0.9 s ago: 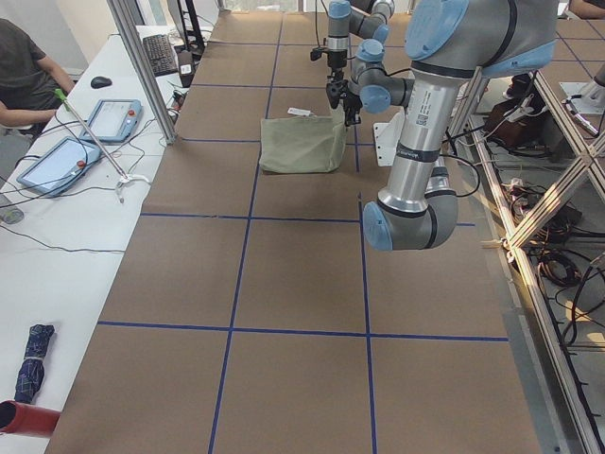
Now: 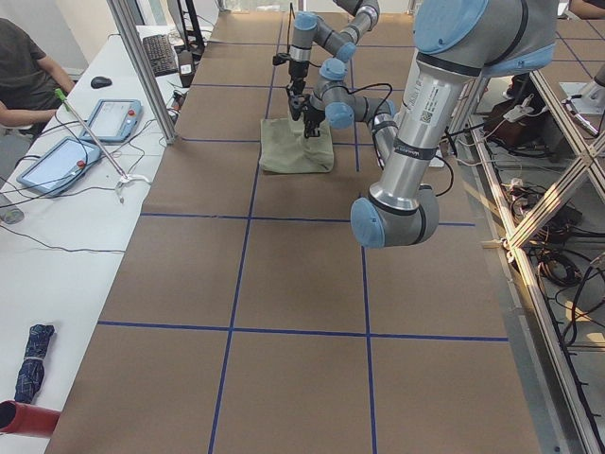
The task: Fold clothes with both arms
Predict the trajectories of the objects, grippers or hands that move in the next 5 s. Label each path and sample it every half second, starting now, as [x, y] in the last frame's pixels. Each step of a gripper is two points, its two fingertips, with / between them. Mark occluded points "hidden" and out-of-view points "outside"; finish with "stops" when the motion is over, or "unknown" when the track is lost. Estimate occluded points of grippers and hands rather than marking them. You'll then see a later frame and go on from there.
robot's left gripper: [305, 138]/[305, 137] [286, 140]/[286, 139] [264, 148]/[262, 139] [259, 152]/[255, 133] [256, 158]/[256, 139] [228, 181]/[236, 163] [199, 233]/[222, 215] [214, 297]/[237, 272] [219, 345]/[239, 316] [235, 326]/[249, 294] [242, 319]/[254, 288]
robot's right gripper: [293, 108]/[294, 108] [285, 110]/[285, 110] [268, 112]/[273, 110] [261, 108]/[274, 102] [272, 97]/[281, 89] [273, 53]/[276, 42] [284, 8]/outside [304, 1]/outside [309, 3]/outside [314, 5]/outside [313, 5]/outside

